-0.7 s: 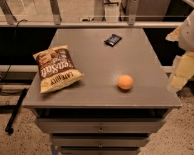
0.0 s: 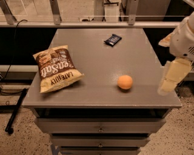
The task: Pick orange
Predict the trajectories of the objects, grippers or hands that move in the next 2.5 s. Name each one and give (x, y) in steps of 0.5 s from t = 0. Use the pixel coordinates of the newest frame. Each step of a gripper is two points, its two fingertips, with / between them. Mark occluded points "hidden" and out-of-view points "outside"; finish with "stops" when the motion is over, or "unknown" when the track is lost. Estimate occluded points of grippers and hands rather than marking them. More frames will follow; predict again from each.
orange: (125, 82) (125, 82) (125, 82) (126, 81) (127, 77) (129, 73)
robot gripper: (162, 93)/(160, 43) (139, 103)/(139, 59) (126, 105)/(128, 68) (121, 100)/(123, 71) (123, 90)/(124, 68) (124, 80)/(125, 65)

